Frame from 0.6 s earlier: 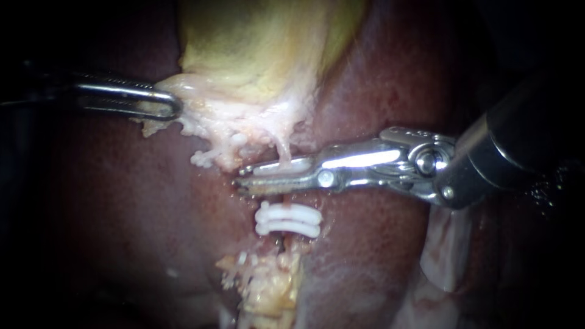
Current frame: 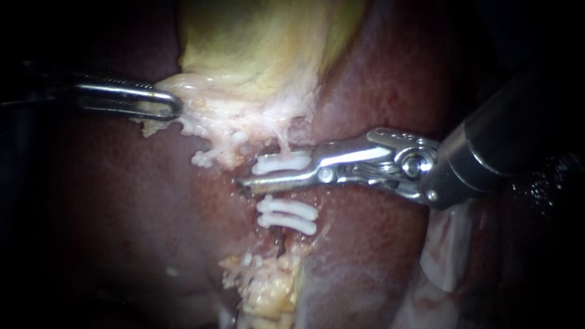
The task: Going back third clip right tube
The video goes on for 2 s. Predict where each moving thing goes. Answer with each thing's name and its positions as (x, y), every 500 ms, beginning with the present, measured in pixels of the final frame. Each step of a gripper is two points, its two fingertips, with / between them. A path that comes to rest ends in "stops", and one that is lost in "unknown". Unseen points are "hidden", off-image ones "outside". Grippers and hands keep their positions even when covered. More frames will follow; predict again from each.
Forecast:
right gripper: (255, 159)/(242, 185) (272, 140)/(261, 169) (305, 143)/(294, 184) (334, 144)/(329, 199) (342, 151)/(339, 209)

